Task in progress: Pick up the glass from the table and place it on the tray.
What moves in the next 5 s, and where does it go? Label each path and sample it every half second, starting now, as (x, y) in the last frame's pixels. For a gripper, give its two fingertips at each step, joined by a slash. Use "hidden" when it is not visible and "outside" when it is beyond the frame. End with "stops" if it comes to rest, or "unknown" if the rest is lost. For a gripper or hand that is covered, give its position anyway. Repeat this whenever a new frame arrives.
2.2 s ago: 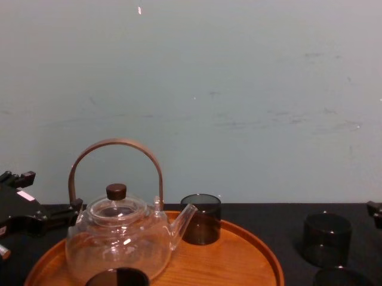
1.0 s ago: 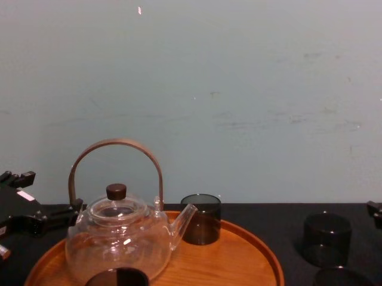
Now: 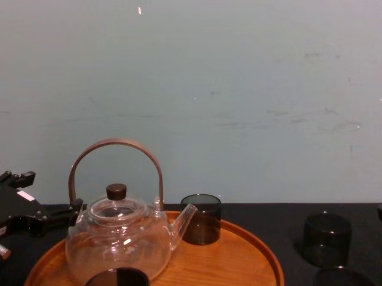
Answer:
right gripper: (379, 210)/(381, 189) (374, 228)/(381, 206) (358, 251)/(381, 227) (342, 273)/(381, 248) (339, 285)/(381, 260) (336, 285)/(380, 273) (336, 285)/(379, 281) (331, 285)/(374, 285) (320, 285)/(360, 285) (313, 285)/(350, 285) (307, 285)/(343, 285)

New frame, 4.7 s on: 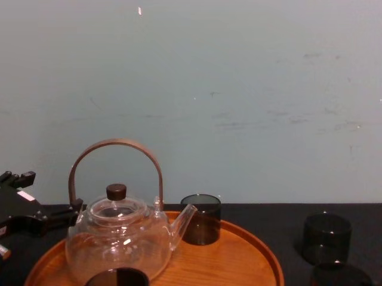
smoked glass cup: (341, 283) (334, 282) (329, 280) (324, 273) (304, 254) (265, 239) (234, 241) (214, 253) (204, 264) (196, 274) (198, 279)
right gripper: (312, 285)/(347, 285) (304, 285)/(340, 285) (299, 285)/(335, 283) (294, 285)/(331, 273) (275, 276)/(314, 247) (236, 262)/(275, 229) (208, 265)/(246, 230) (186, 279)/(225, 242) (176, 284)/(216, 254) (168, 285)/(208, 265) (165, 285)/(208, 265)

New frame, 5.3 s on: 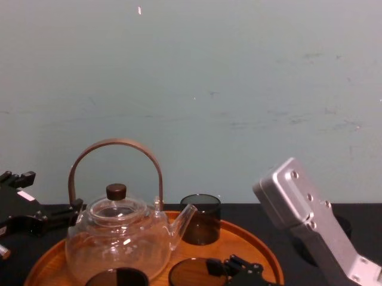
right gripper: (164, 285)/(208, 265) (180, 285)/(223, 275) (197, 285)/(237, 284) (238, 280)/(278, 273) (287, 272)/(325, 257) (335, 264)/(373, 241) (342, 254)/(381, 232) (333, 250)/(373, 229) (318, 246)/(357, 226) (308, 243)/(345, 223) (304, 241)/(341, 222)

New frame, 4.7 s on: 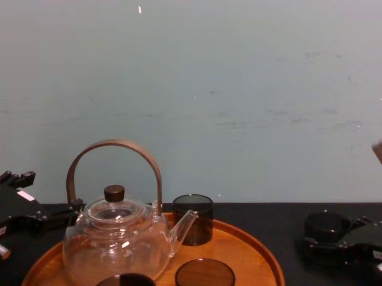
smoked glass cup: (327, 240) (328, 240) (328, 238) (328, 238) (323, 232) (317, 226) (310, 219) (309, 213) (303, 213) (288, 213) (274, 212)
right gripper: (305, 242)/(342, 223) (303, 241)/(340, 222) (304, 240)/(338, 222) (305, 240)/(339, 222) (300, 235)/(334, 217) (295, 230)/(329, 210) (288, 224)/(322, 201) (286, 218)/(322, 195) (279, 217)/(315, 194) (264, 217)/(300, 194) (251, 216)/(286, 193)

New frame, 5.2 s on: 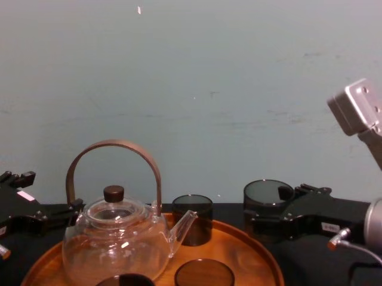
smoked glass cup: (269, 212) (253, 219) (238, 226) (231, 233) (228, 240) (228, 241) (228, 250) stops
right gripper: (246, 216)/(280, 192) (230, 224)/(264, 199) (216, 231)/(250, 206) (208, 239)/(242, 214) (205, 245)/(239, 220) (205, 247)/(239, 221) (204, 247)/(241, 220) (214, 259)/(250, 234) (236, 268)/(273, 239) (290, 237)/(329, 213) (332, 210)/(373, 189)

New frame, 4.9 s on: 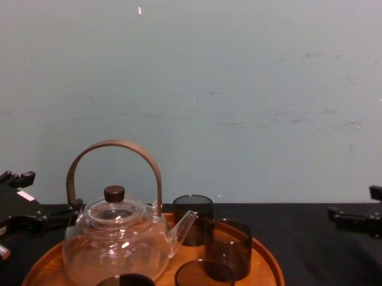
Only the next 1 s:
right gripper: (329, 212)/(371, 191) (341, 202)/(381, 182) (340, 203)/(381, 183)

